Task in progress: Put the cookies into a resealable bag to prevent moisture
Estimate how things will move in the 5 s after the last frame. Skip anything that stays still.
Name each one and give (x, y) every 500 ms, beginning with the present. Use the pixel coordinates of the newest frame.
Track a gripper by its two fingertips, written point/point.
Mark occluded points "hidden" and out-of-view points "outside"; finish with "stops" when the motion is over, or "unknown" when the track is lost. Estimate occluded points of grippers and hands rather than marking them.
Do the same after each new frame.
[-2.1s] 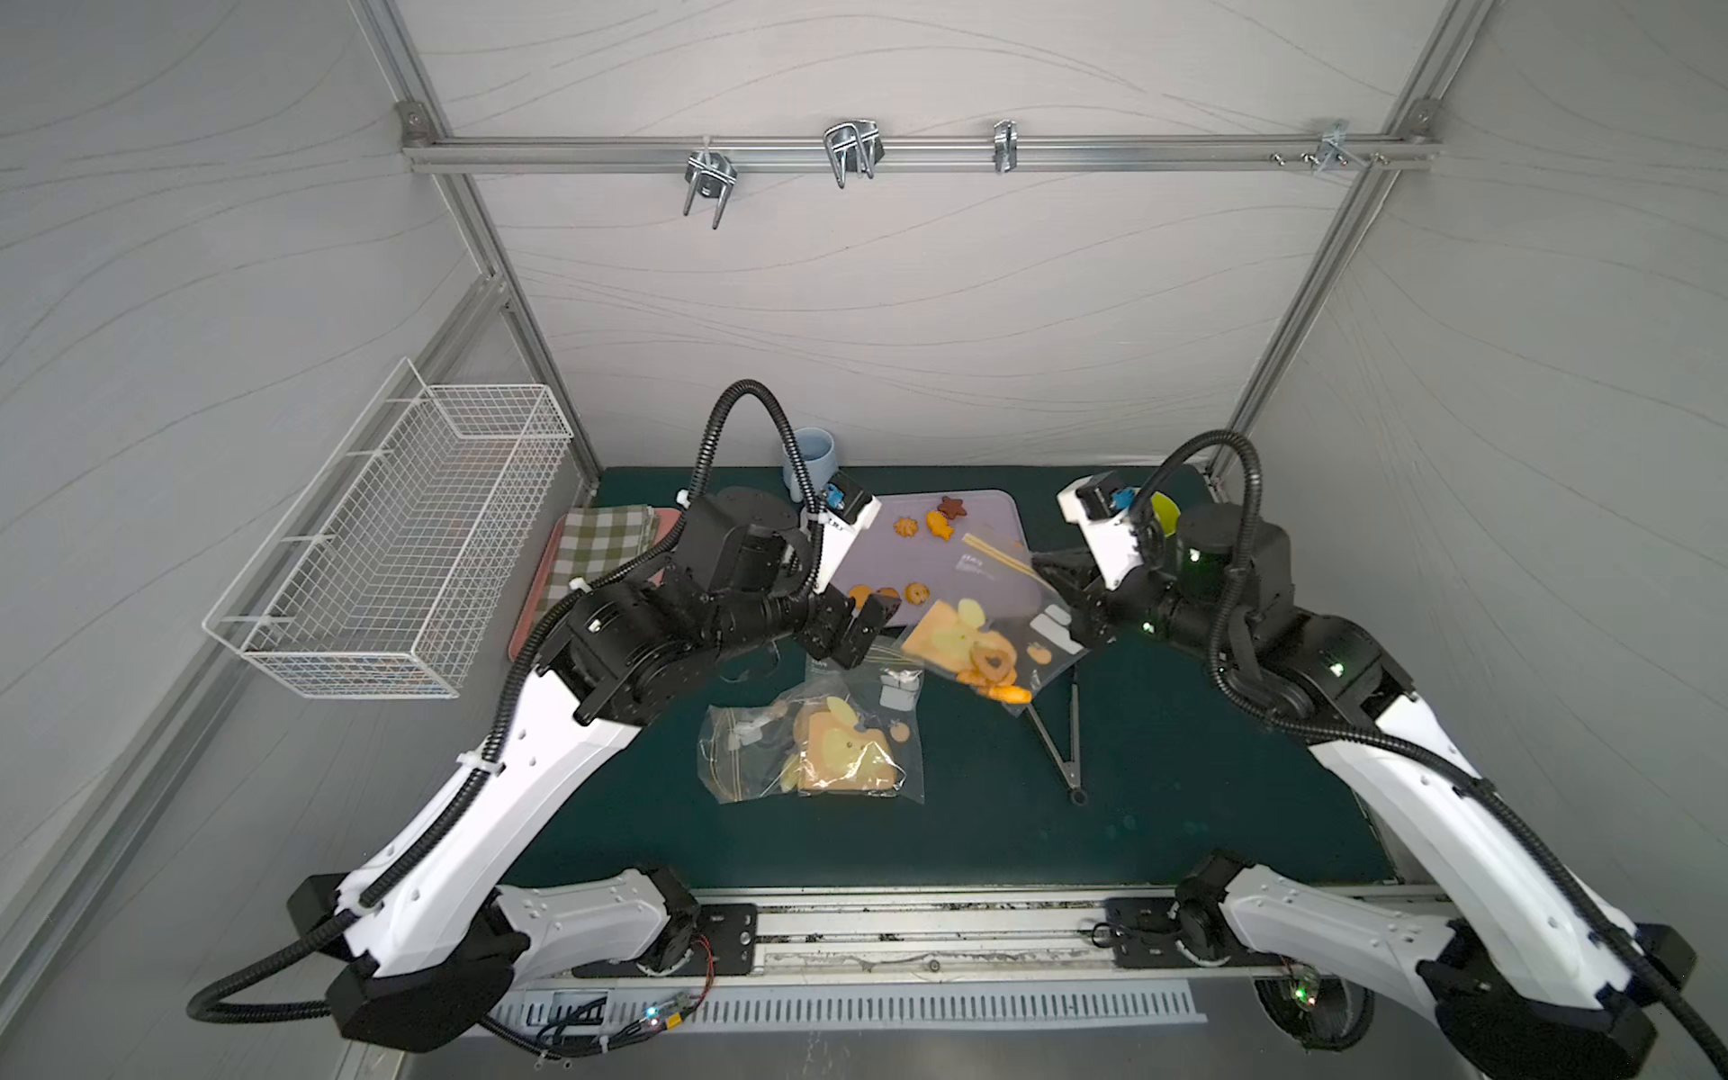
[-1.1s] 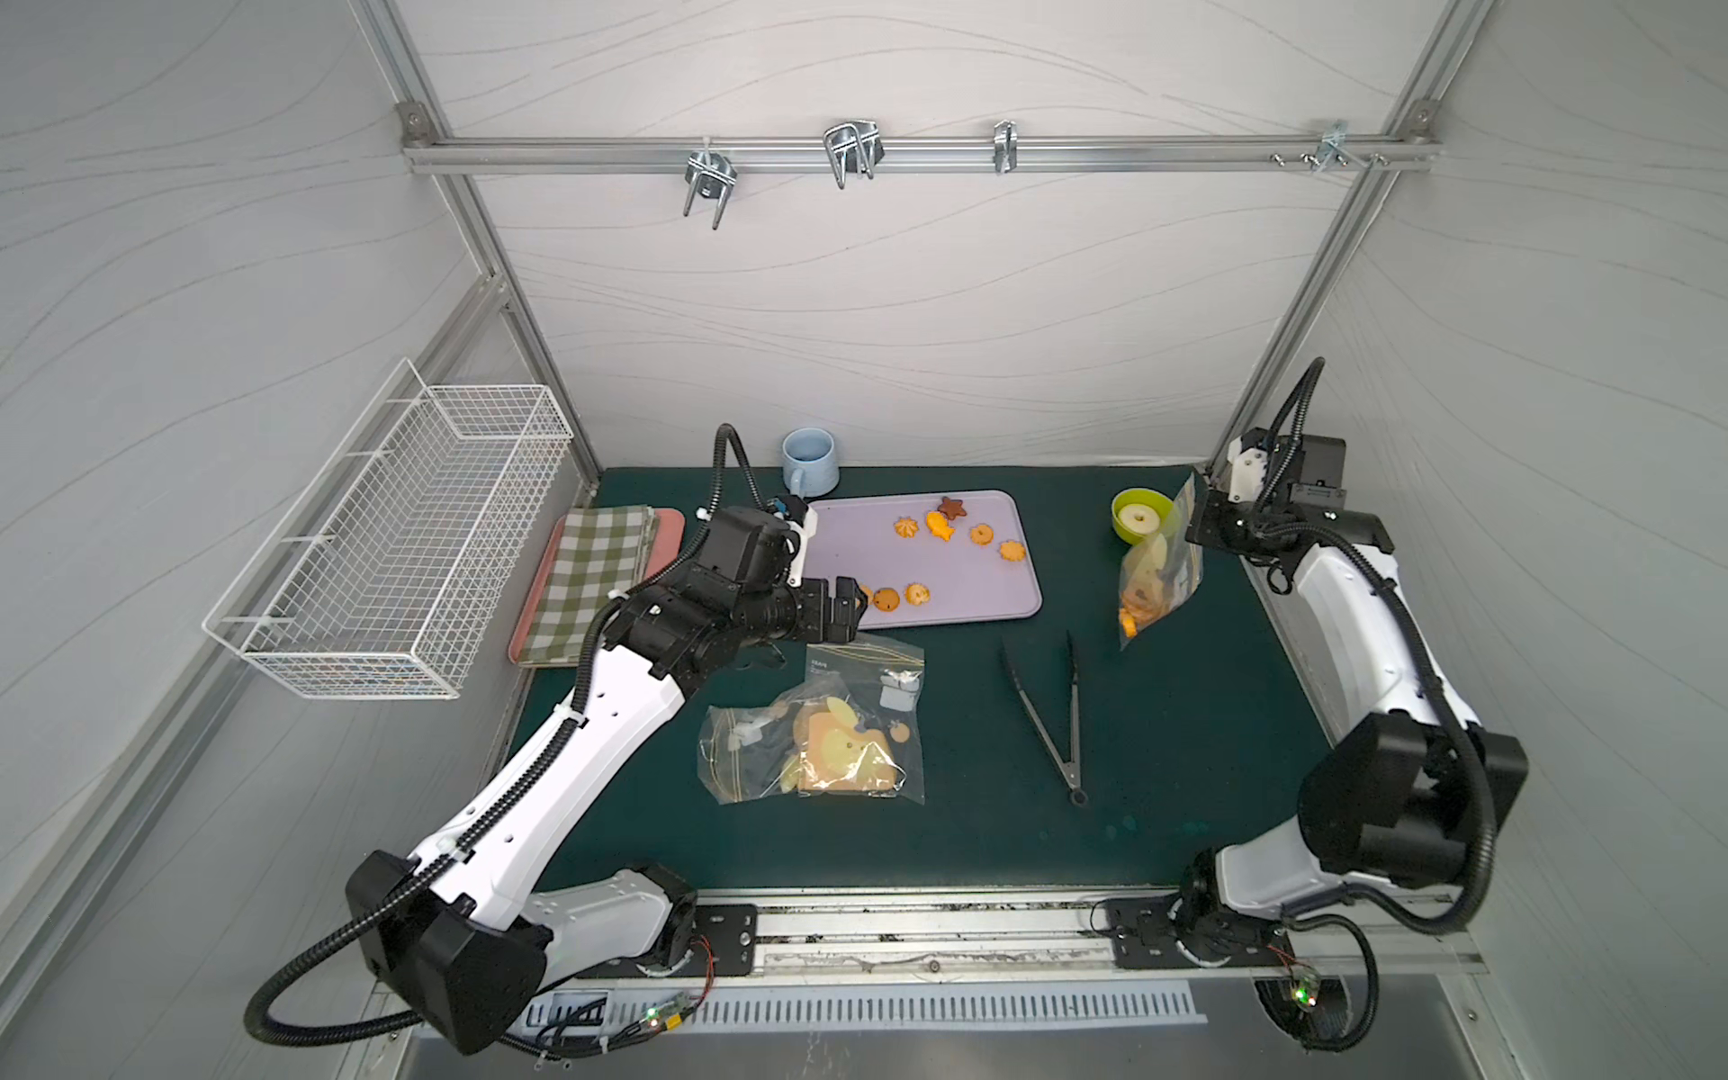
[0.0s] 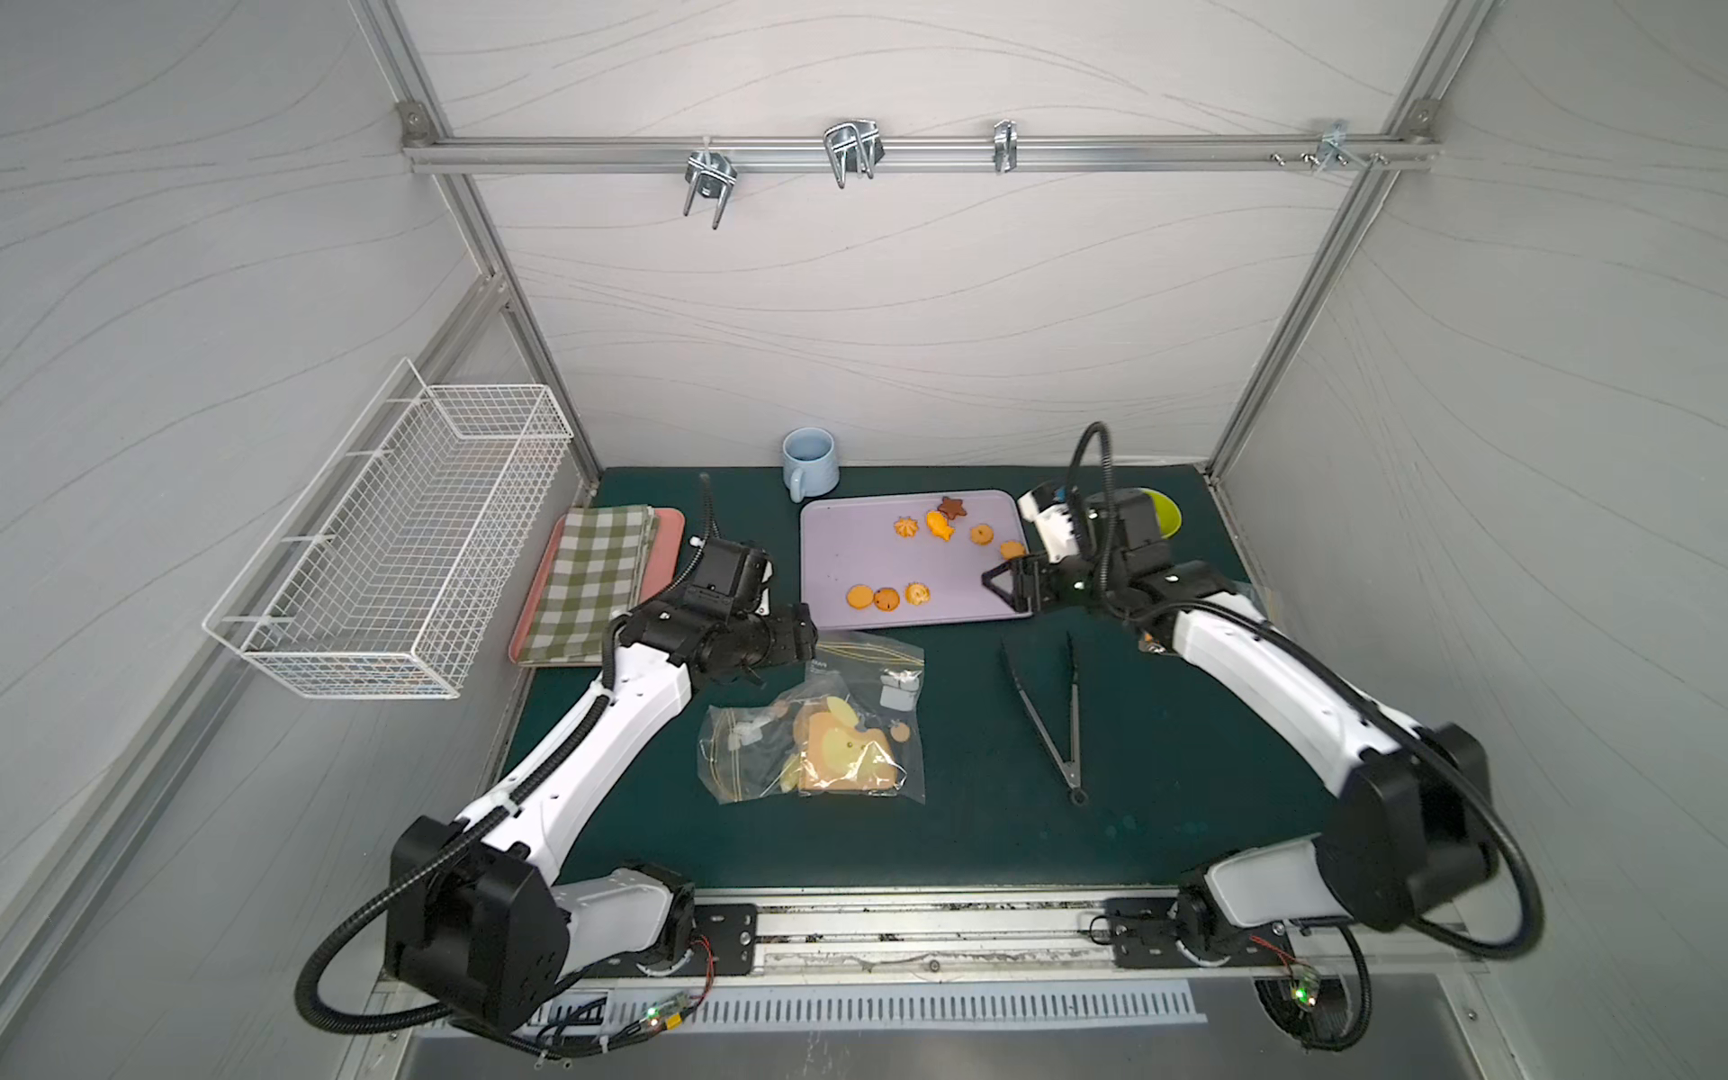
clear resealable bag with pale flat cookies: (859, 718) (859, 718) (859, 718) (857, 720) (856, 721) (878, 720) (921, 772) (931, 777) stops
robot's left gripper: (761, 642)/(814, 633) (774, 632)/(826, 624) (777, 633)/(828, 625) (778, 633)/(828, 625) (778, 633)/(828, 625) (754, 588)/(805, 583) (788, 565)/(829, 576) (844, 669)/(881, 679) (906, 780)/(937, 805) (901, 796)/(933, 818) (896, 800)/(929, 821)
robot's right gripper: (985, 579)/(1016, 571) (930, 655)/(953, 652) (920, 661)/(941, 662) (907, 666)/(917, 665) (909, 662)/(909, 662) (918, 632)/(918, 632) (946, 607)/(946, 607) (968, 667)/(983, 659) (938, 666)/(955, 663) (941, 682)/(956, 680) (951, 702)/(962, 701)

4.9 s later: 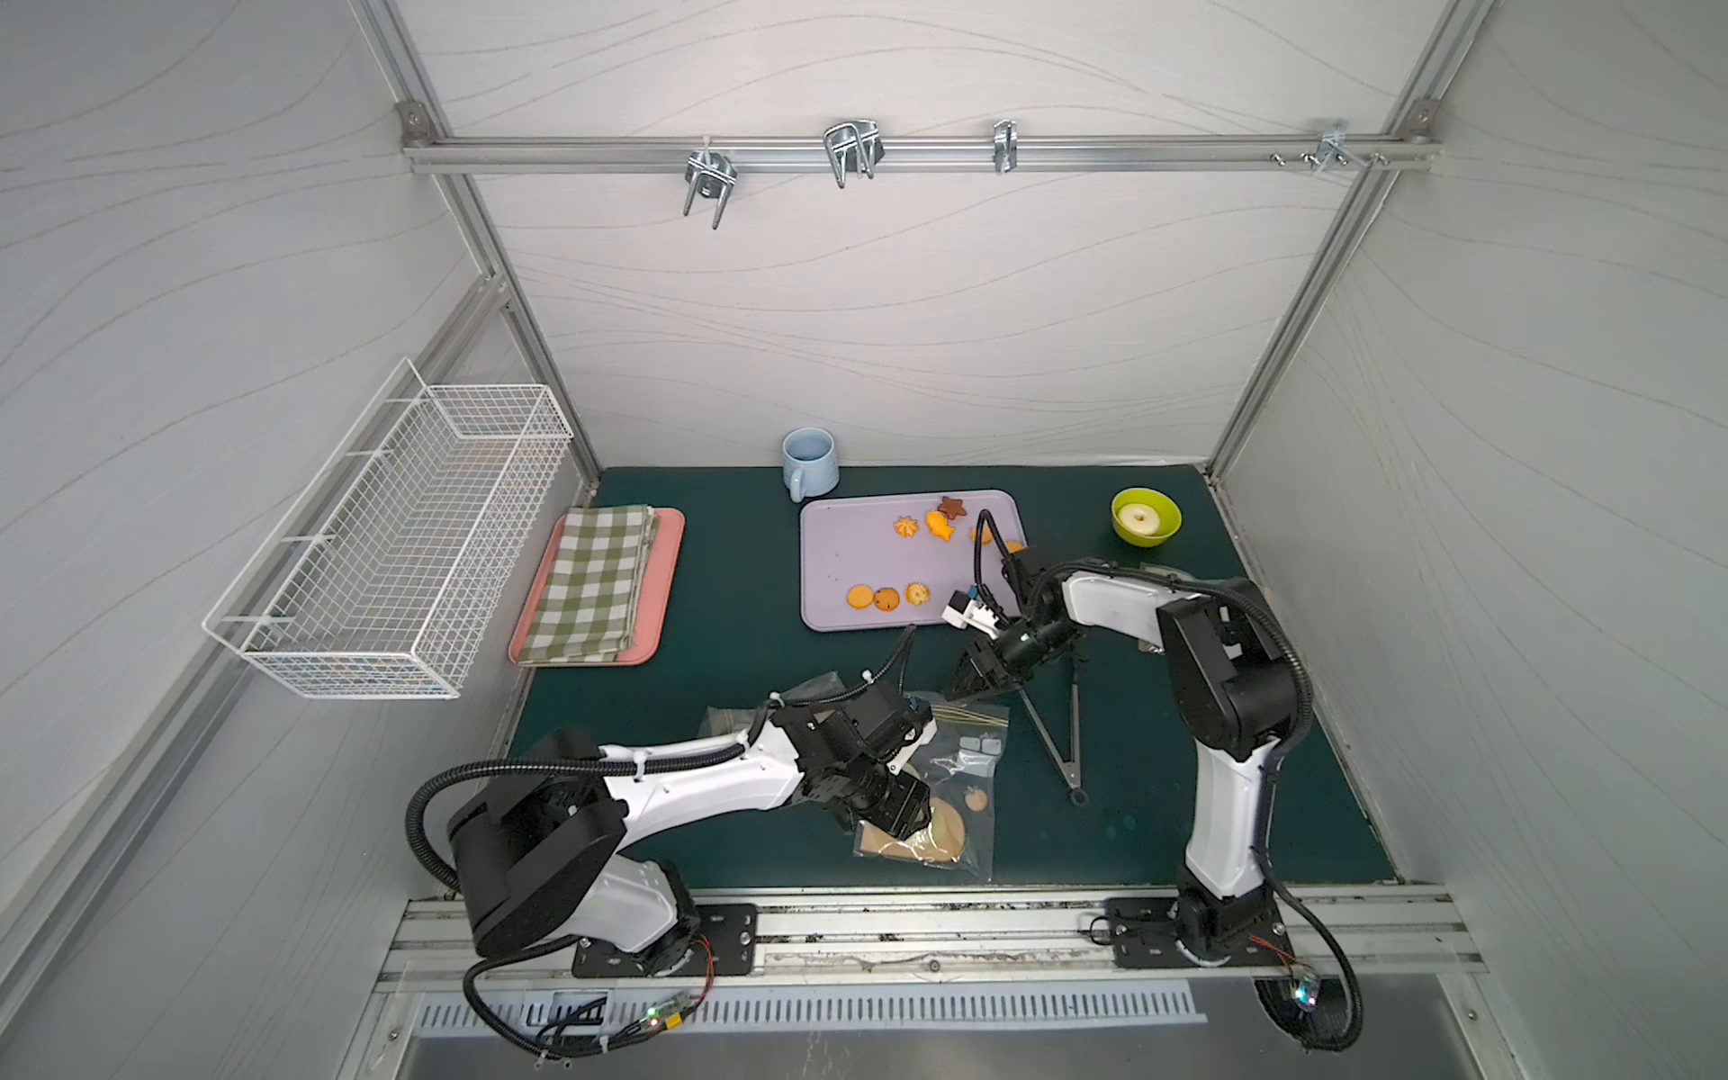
clear resealable bag with pale flat cookies: (932, 786) (932, 796) (932, 799) (932, 724) (937, 692) (929, 674) (921, 675) (921, 675) (915, 672) (899, 645) (813, 610)
robot's left gripper: (897, 800)/(930, 821) (894, 805)/(927, 825) (896, 804)/(929, 824) (855, 638)/(906, 647) (863, 593)/(909, 583) (873, 628)/(916, 609) (886, 626)/(915, 611) (897, 633)/(914, 624) (907, 635)/(908, 635) (882, 604)/(883, 603) (787, 533)/(788, 532)
robot's right gripper: (949, 697)/(961, 696) (951, 711)/(958, 711) (952, 722)/(952, 722) (960, 668)/(960, 667) (964, 625)/(964, 625) (937, 647)/(937, 647) (922, 655)/(922, 655) (922, 655)/(923, 654) (916, 657)/(919, 654) (1029, 607)/(1064, 595) (1044, 739)/(1109, 732)

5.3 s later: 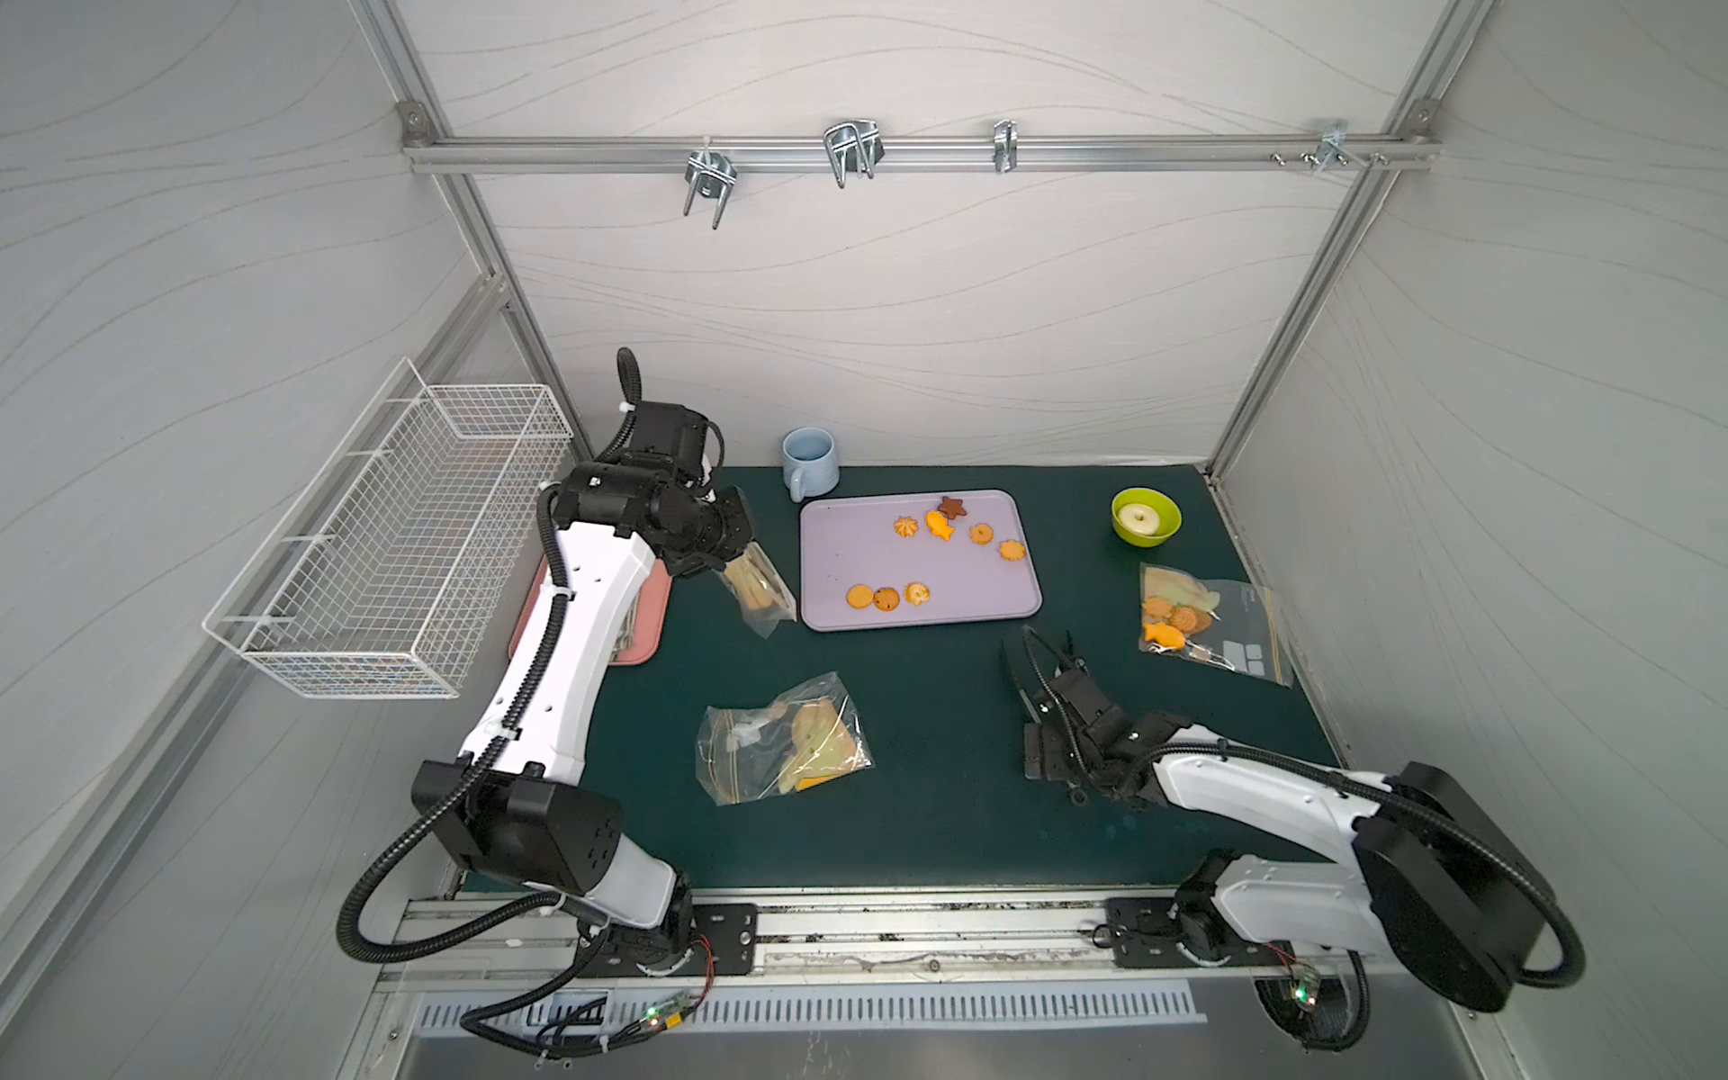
clear resealable bag with pale flat cookies: (756, 586) (737, 588) (718, 580) (744, 600) (757, 607) stops
black-tipped metal tongs: (1050, 718) (1050, 718) (1042, 718) (1045, 718) (1039, 684) (1009, 640) (943, 619) (912, 599) stops
robot's left gripper: (744, 544)/(745, 544) (727, 547)/(728, 547) (726, 538)/(727, 538) (786, 563)/(787, 563) (791, 572)/(791, 572) (794, 568)/(795, 568) (787, 562)/(788, 562) stops
robot's right gripper: (1032, 743)/(1095, 741) (1021, 722)/(1066, 720) (1019, 721)/(1054, 719) (1028, 724)/(1059, 722) (1040, 701)/(1064, 698) (991, 648)/(1011, 642) (935, 634)/(955, 624) (913, 619)/(935, 599) stops

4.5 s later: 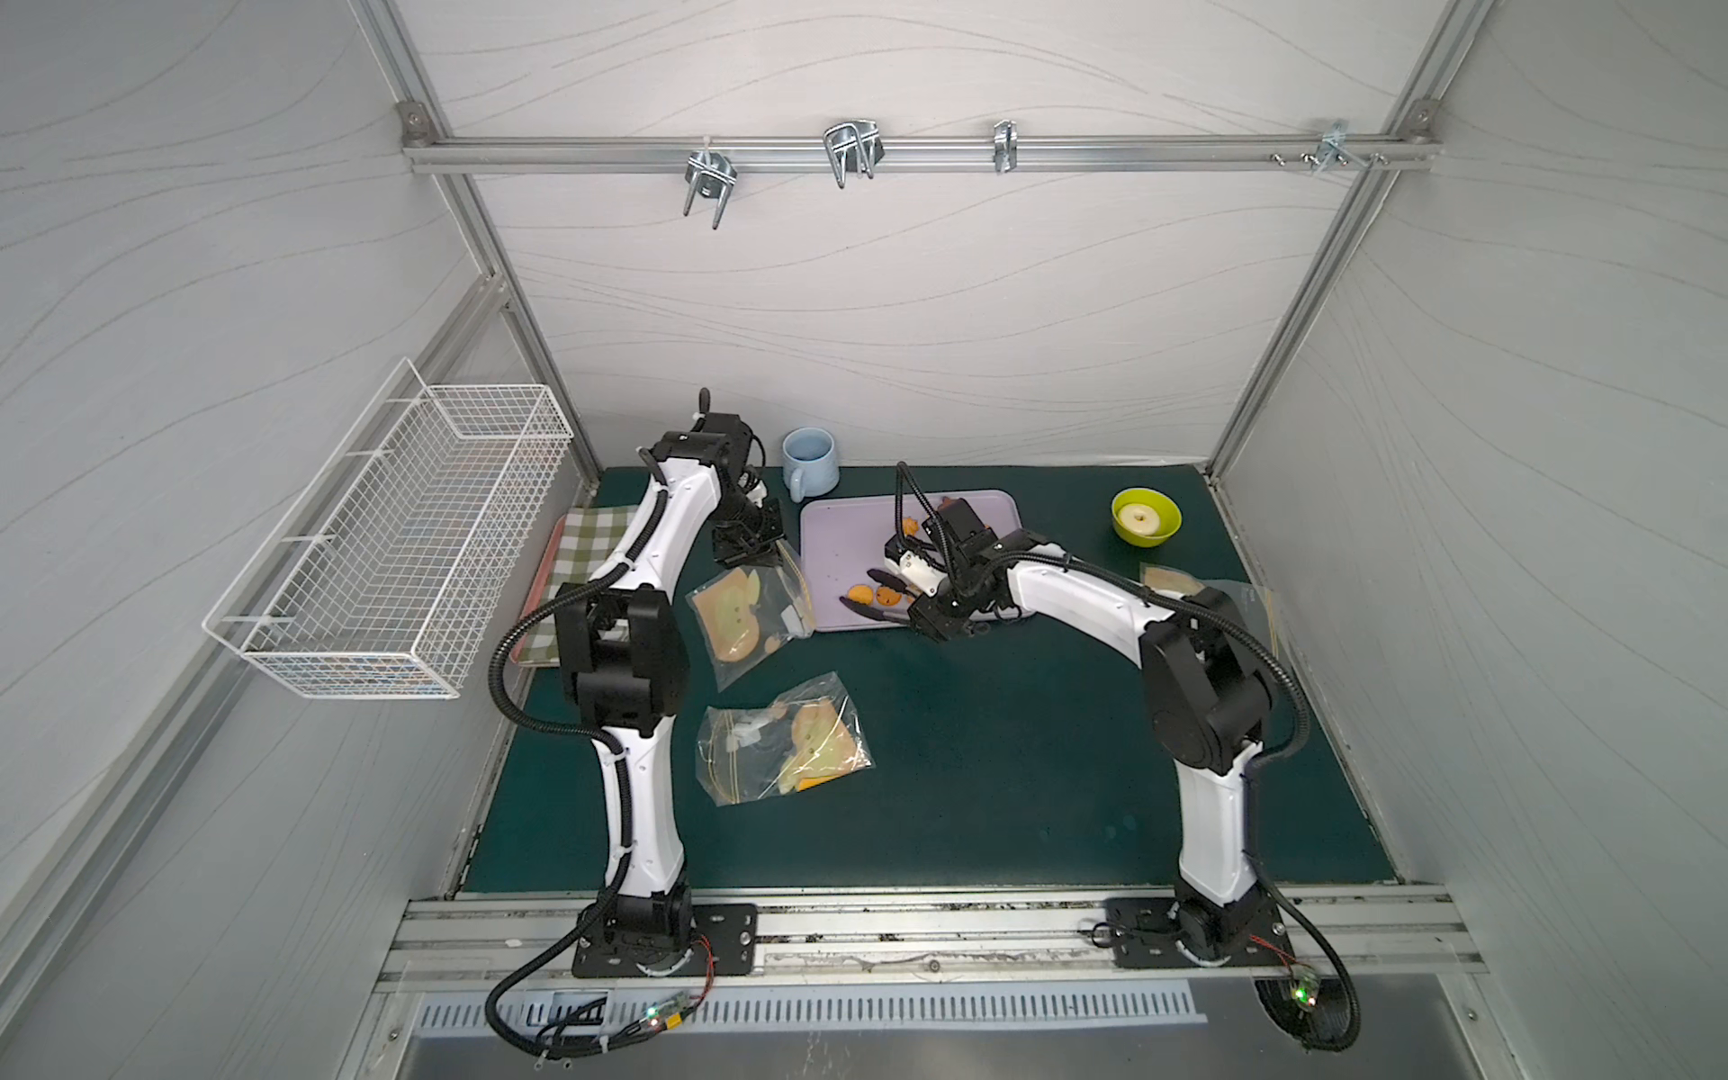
clear resealable bag with pale flat cookies: (748, 616) (748, 616) (748, 616) (748, 616) (751, 613) (760, 606) (778, 589) stops
black-tipped metal tongs: (913, 605) (915, 599) (907, 599) (910, 597) (919, 591) (933, 582) (936, 576) (919, 570) (899, 581) (898, 583) (894, 567)
round orange cookie: (859, 597) (859, 597) (856, 591) (858, 593) (869, 585) (884, 570) (888, 559) hidden hidden hidden hidden
robot's left gripper: (780, 563)/(781, 563) (781, 564)/(781, 563) (781, 563)/(782, 563) (782, 563)/(782, 563) (782, 563)/(783, 563) (790, 555)/(791, 555) (813, 545)/(813, 545) stops
robot's right gripper: (916, 625)/(935, 602) (918, 618)/(933, 601) (915, 620)/(934, 596) (917, 618)/(932, 592) (919, 616)/(930, 595) (939, 587)/(954, 572) (941, 585)/(958, 575) (917, 581)/(932, 573) (900, 594)/(914, 587) (904, 595)/(919, 591) (893, 578)/(909, 576)

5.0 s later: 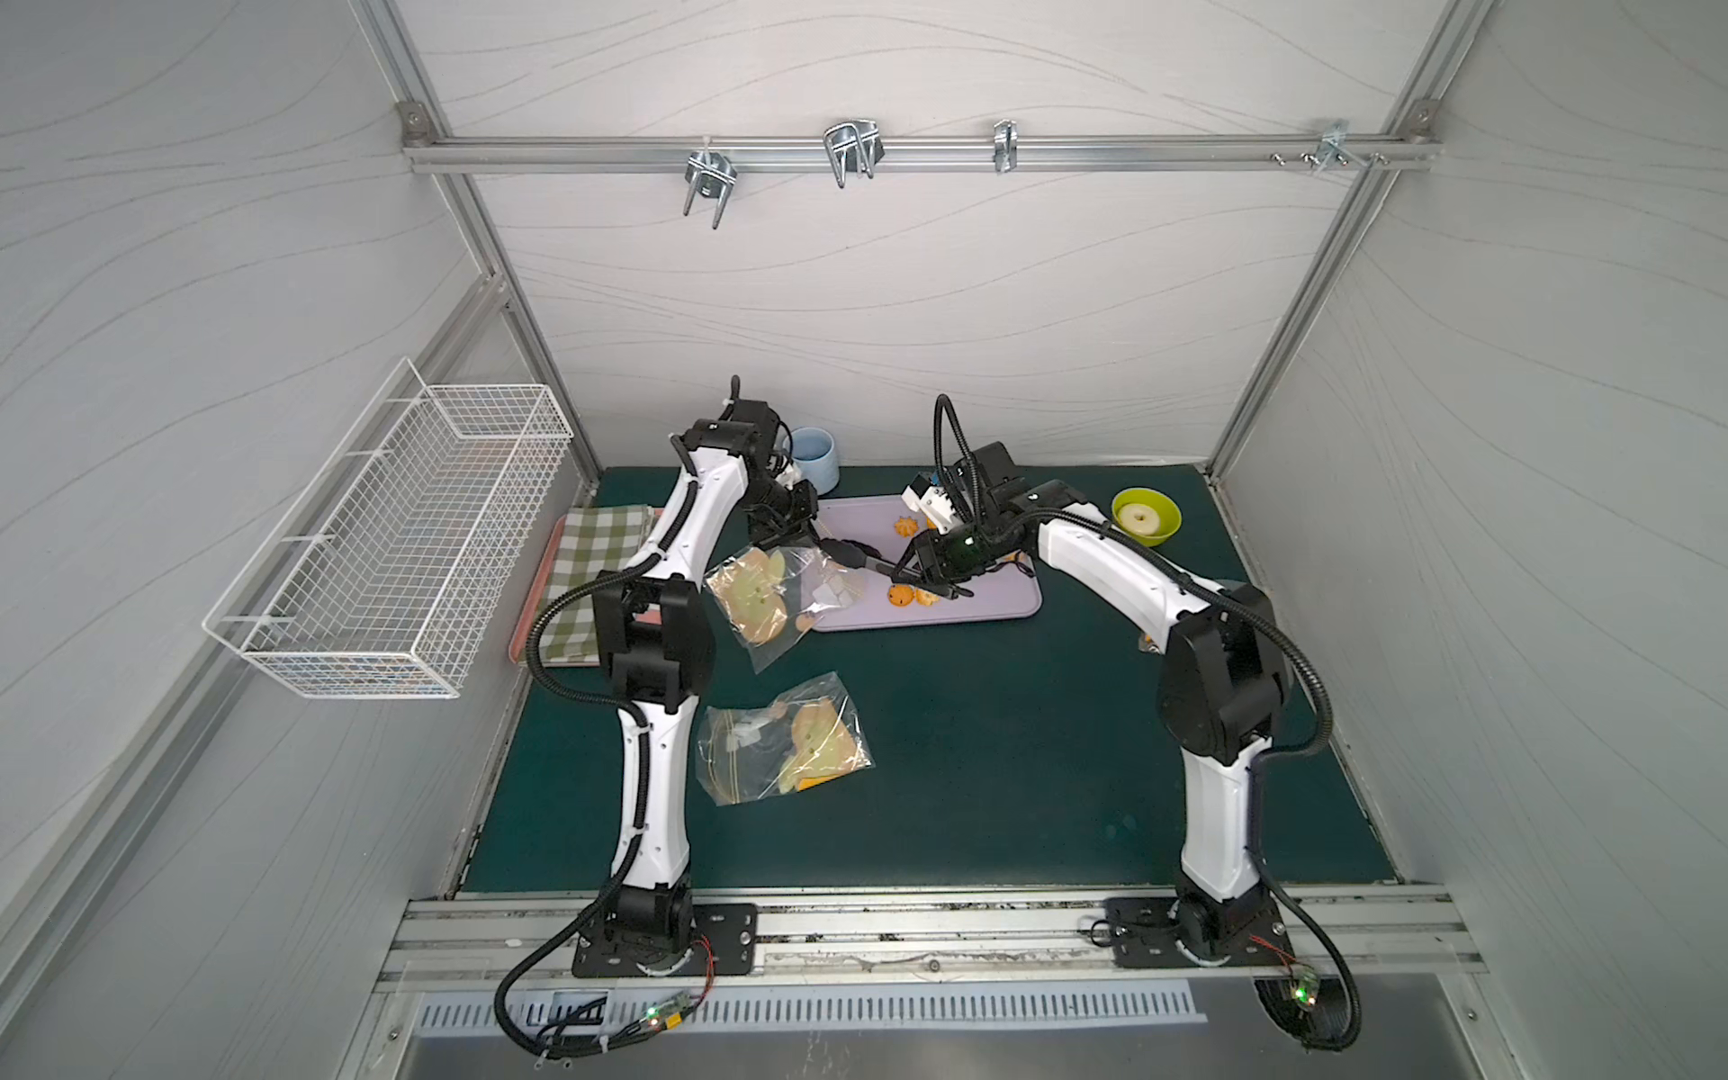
clear resealable bag with pale flat cookies: (775, 599) (778, 580) (792, 557) (802, 562) (796, 567) (797, 571) (799, 568) (788, 569) stops
black-tipped metal tongs: (894, 567) (899, 597) (886, 580) (894, 564) (880, 559) (896, 567) (912, 558) (963, 595) (975, 611) stops
round orange cookie: hidden hidden hidden (842, 567) (767, 602) (765, 593) (769, 583) (759, 578) stops
robot's right gripper: (893, 578)/(908, 576) (899, 606)/(914, 600) (884, 581)/(897, 575) (891, 571)/(905, 569) (874, 562)/(886, 561) (902, 569)/(915, 568) (904, 567)/(917, 566) (963, 605)/(982, 599) (975, 629)/(999, 615) stops

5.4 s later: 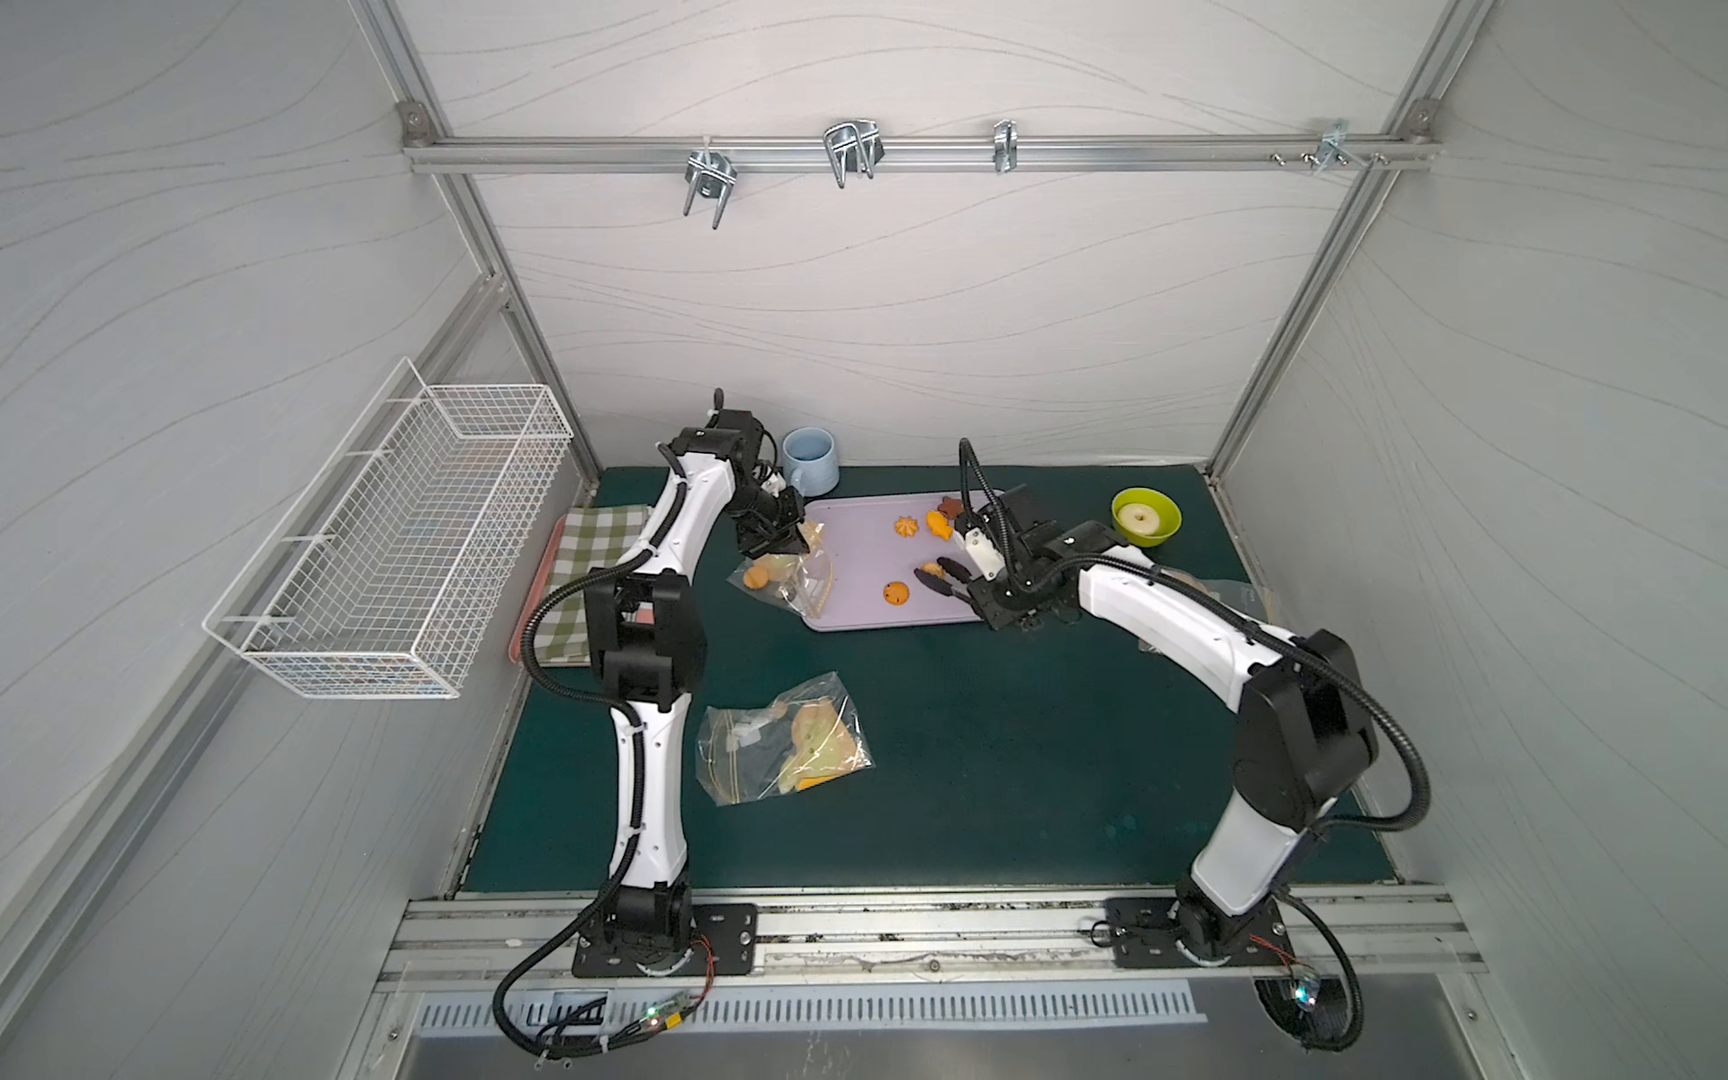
black-tipped metal tongs: (975, 597) (933, 579) (892, 581) (882, 569) (876, 573) (909, 586) (946, 604) (949, 610) (943, 612) (939, 607) (916, 593)
round orange cookie: (894, 591) (894, 591) (894, 591) (894, 591) (894, 591) (894, 591) (894, 591) (895, 590) (896, 589) (893, 583) (860, 564)
small round golden cookie: (934, 572) hidden hidden hidden (813, 583) (787, 592) stops
robot's right gripper: (977, 606)/(996, 594) (927, 589)/(943, 581) (894, 597)/(909, 590) (886, 580)/(903, 574) (867, 583)/(890, 575) (899, 603)/(920, 594) (950, 613)/(973, 599) (940, 625)/(966, 605) (937, 625)/(958, 609) (948, 616)/(966, 602) (923, 596)/(940, 584)

